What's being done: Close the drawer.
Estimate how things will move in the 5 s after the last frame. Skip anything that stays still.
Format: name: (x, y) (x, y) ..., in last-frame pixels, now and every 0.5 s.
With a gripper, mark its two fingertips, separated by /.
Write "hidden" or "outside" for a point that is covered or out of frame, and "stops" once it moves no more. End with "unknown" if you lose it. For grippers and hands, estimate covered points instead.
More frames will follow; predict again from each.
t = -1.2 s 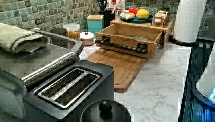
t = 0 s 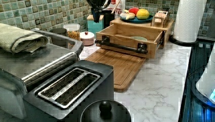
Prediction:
wooden drawer with black handle: (130, 40) (130, 40) (130, 40) (130, 40) (130, 40) (130, 40) (130, 40) (133, 37) (137, 34) (141, 31) (141, 31)
black robot gripper: (95, 22)/(97, 23) (97, 35)/(99, 35) (100, 42)/(102, 42) (103, 48)/(105, 48) (105, 53)/(108, 53) (107, 55)/(109, 56) (111, 54)/(113, 54) (116, 49)/(119, 50) (122, 44)/(124, 45) (128, 39)/(130, 40) (128, 38)/(131, 39)

